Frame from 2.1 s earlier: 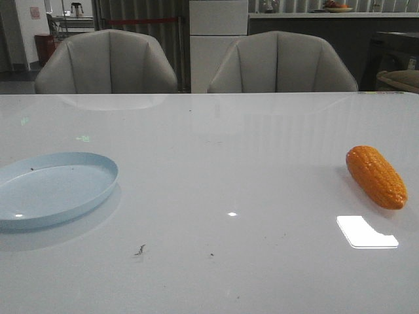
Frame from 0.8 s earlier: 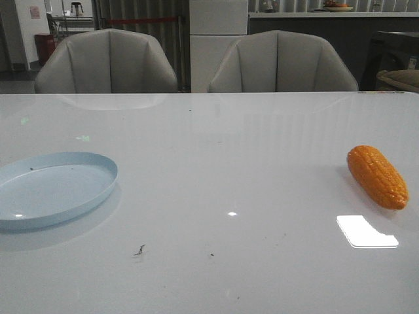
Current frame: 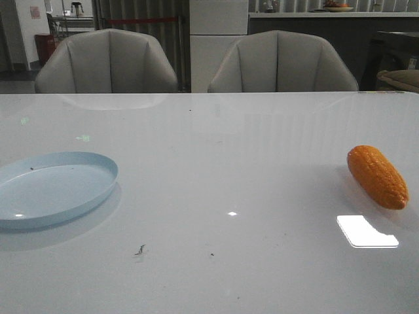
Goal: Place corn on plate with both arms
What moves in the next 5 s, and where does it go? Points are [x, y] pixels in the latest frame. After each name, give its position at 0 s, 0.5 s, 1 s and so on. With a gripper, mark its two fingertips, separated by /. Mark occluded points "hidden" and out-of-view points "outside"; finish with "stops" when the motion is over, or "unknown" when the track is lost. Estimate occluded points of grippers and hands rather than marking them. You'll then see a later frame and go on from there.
light blue plate: [46, 190] [46, 190] [46, 190] [46, 190] [46, 190] [46, 190] [49, 171] [99, 108] [140, 138] [180, 171] [206, 193]
robot's left gripper: outside outside outside outside/[1, 118] outside/[10, 177] outside/[8, 195] outside [39, 103]/[46, 102] [129, 110]/[137, 108] [161, 189]/[169, 188] [141, 194]/[156, 194]

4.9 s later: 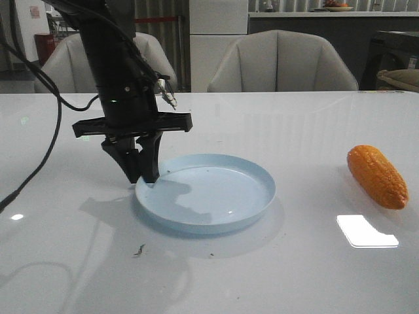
orange corn cob: [377, 177] [377, 177] [377, 177] [377, 177] [377, 177] [377, 177] [377, 177] [379, 172] [317, 92] [273, 126] [230, 164]
robot's left gripper: [143, 194]/[155, 194] [151, 142]/[169, 142] outside outside outside outside stops
robot's right gripper: outside outside outside outside outside [393, 62]/outside [369, 140]/[411, 142] [369, 153]/[403, 155] [310, 66]/[339, 66] [209, 89]/[238, 87] [198, 147]/[226, 143]

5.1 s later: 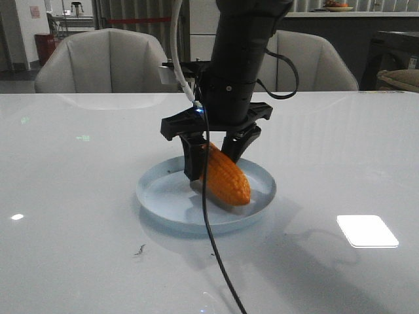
robot's right gripper: [197, 147]/[227, 142] [199, 110]/[234, 107] outside outside outside stops

